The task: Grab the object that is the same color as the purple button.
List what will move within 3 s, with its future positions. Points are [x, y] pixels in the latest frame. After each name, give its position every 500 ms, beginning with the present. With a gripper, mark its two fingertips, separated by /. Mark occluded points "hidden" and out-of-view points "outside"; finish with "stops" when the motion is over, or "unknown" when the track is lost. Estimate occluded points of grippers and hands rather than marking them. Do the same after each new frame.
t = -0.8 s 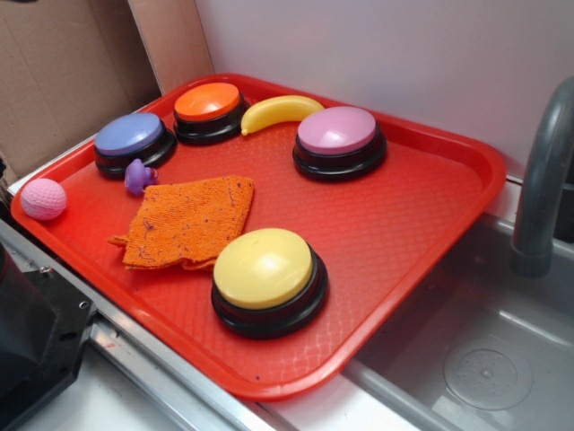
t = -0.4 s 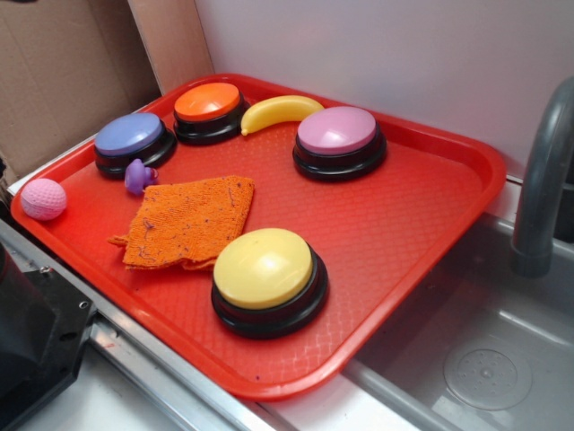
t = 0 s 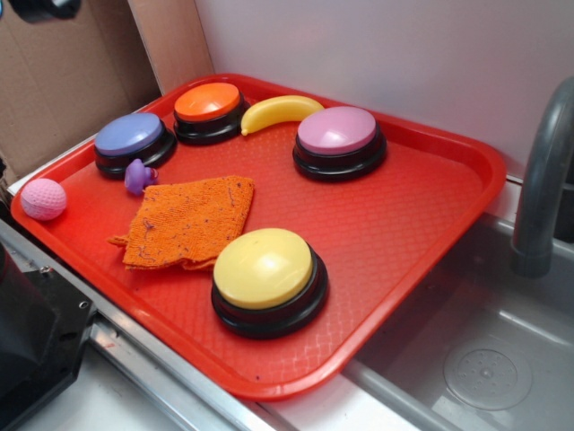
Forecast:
small purple rubber duck: [139, 177] [139, 177] [139, 177] [138, 177] [135, 177] [137, 158] [151, 66]
robot's right gripper: [6, 31]/[68, 23] [38, 95]/[111, 76] [80, 153]/[146, 133] [103, 179]/[163, 161] [117, 184]/[169, 168] [128, 181]/[164, 169] [144, 92]/[179, 81]

